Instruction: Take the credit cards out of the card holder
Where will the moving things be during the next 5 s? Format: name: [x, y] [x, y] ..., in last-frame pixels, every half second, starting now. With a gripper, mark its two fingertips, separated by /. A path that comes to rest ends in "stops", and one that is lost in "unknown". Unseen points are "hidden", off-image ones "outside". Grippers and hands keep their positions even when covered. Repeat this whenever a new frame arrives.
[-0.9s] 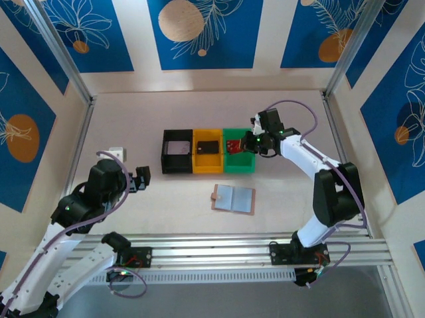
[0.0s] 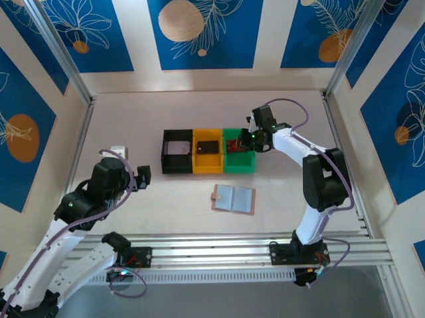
robot's left gripper: [114, 168]/[142, 167] [115, 168]/[143, 167] [115, 168]/[143, 167] [115, 168]/[143, 167] [115, 168]/[144, 167] [116, 168]/[145, 167] [118, 171]/[145, 168] [119, 173]/[145, 169] [121, 172]/[147, 169] [124, 164]/[150, 162] [118, 161]/[143, 157]
robot's right gripper: [242, 143]/[242, 143] [240, 142]/[240, 142] [241, 141]/[242, 141] [241, 138]/[244, 139] [242, 134]/[247, 135] [235, 113]/[258, 118] [250, 129]/[275, 132] [269, 142]/[293, 149] [270, 150]/[294, 155] [274, 153]/[298, 156] [275, 148]/[298, 151]

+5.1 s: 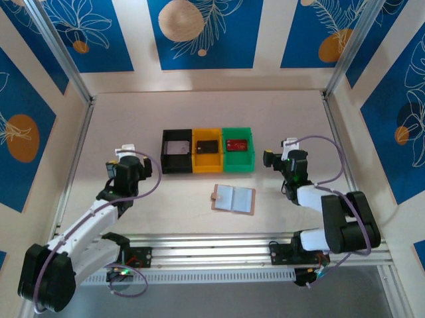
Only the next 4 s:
robot's left gripper: [117, 161]/[142, 157] [114, 157]/[139, 153] [116, 155]/[139, 151] [125, 150]/[148, 150] stops

